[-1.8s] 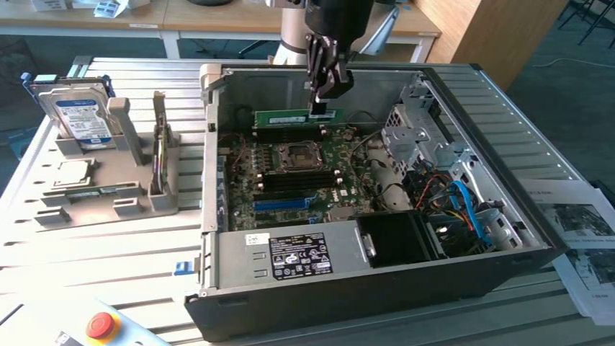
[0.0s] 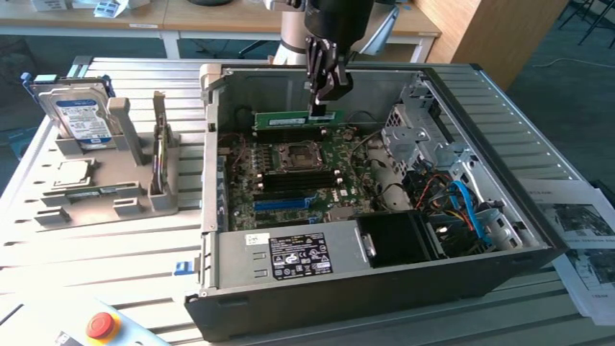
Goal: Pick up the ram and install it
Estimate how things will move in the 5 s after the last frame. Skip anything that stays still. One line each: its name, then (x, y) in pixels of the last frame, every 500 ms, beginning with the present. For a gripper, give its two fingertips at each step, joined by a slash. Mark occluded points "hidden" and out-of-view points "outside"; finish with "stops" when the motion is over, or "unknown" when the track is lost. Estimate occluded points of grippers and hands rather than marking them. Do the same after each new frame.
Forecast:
green RAM stick: (298, 120) (297, 124) (297, 128) (297, 132) (296, 137) (295, 140) (295, 144) (294, 148) stops
gripper: (315, 113)/(316, 114) (315, 117)/(315, 118) (314, 122)/(314, 123) (313, 126)/(314, 127) (312, 131)/(313, 131) (312, 135)/(312, 136) (311, 139)/(311, 140) (310, 143)/(310, 144) stops

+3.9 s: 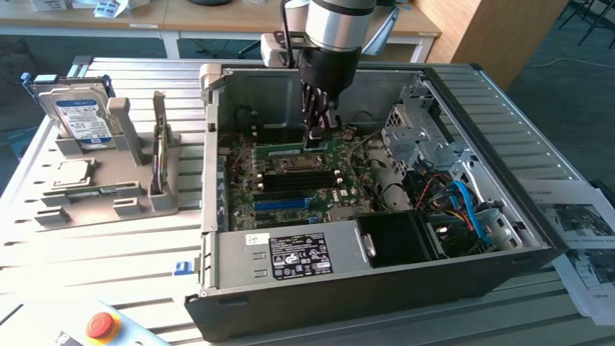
green RAM stick: (293, 151) (294, 151) (295, 151) (296, 151) (299, 152) (301, 153) (302, 154) (301, 158) (301, 162) (300, 167) (300, 167)
gripper: (310, 145)/(310, 146) (310, 145)/(310, 146) (310, 145)/(310, 146) (312, 146)/(312, 146) (317, 146)/(317, 147) (319, 147)/(320, 147) (319, 148)/(320, 149) (319, 153)/(319, 153) (318, 157)/(318, 158) (318, 161)/(318, 161) (317, 162)/(317, 163)

